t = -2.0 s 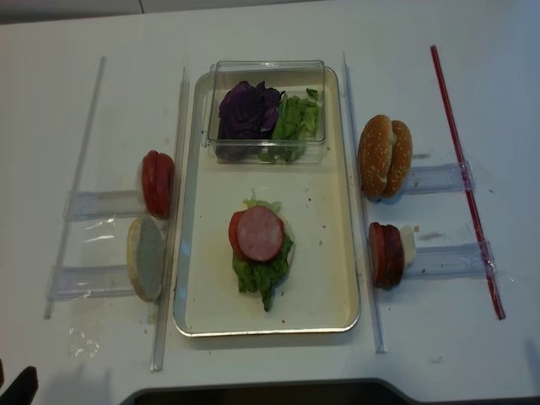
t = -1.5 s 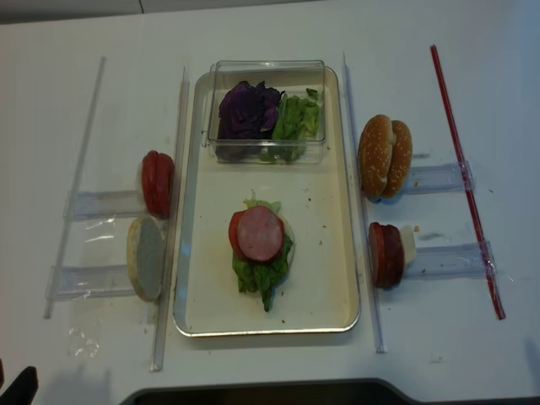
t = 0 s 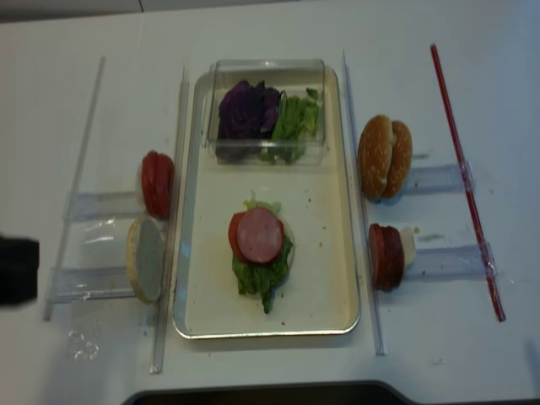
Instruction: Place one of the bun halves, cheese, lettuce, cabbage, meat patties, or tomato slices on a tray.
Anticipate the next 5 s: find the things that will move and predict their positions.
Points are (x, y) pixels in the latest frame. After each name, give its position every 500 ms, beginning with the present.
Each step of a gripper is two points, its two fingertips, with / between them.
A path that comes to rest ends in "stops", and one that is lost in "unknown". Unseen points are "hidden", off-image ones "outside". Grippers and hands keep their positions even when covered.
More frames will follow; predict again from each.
purple cabbage leaf: (243, 116) (243, 116) (243, 116) (243, 116) (243, 116) (243, 116) (243, 118) (238, 104) (233, 89) (229, 90) (230, 149)
black robot gripper: (0, 274)/(30, 283) (16, 101)/(56, 102) (78, 69)/(113, 74) (159, 64)/(197, 74) (209, 91)/(251, 98) (216, 111)/(256, 119) (226, 127)/(256, 132) (227, 103)/(250, 108) (227, 80)/(244, 83) (228, 74)/(239, 76) (231, 134)/(242, 136)

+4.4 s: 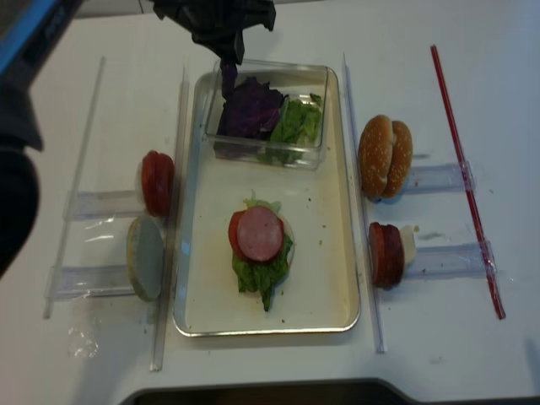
purple cabbage leaf: (229, 78) (230, 137) (231, 196) (233, 230) (238, 232) (243, 234) (246, 239) (256, 237) (275, 234) (292, 243) (297, 255)
black robot gripper: (228, 62)/(239, 64) (230, 122)/(241, 124) (233, 182)/(244, 185) (237, 217)/(247, 220) (241, 220)/(252, 223) (246, 223)/(256, 226) (250, 232)/(261, 235) (247, 219)/(272, 229) (240, 200)/(282, 218) (237, 195)/(279, 215) (221, 176)/(264, 196)

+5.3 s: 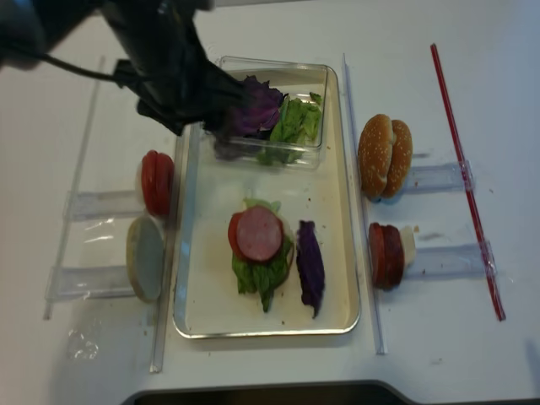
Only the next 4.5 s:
purple cabbage leaf: (310, 267) (316, 266) (322, 264) (329, 263) stops
black robot gripper: (179, 135)/(221, 145) (123, 168)/(164, 177) (67, 202)/(106, 210) (11, 235)/(49, 242) (6, 303)/(46, 299) (4, 358)/(45, 348) (2, 360)/(44, 356) (0, 361)/(42, 364) (0, 369)/(45, 372) (0, 367)/(47, 370)

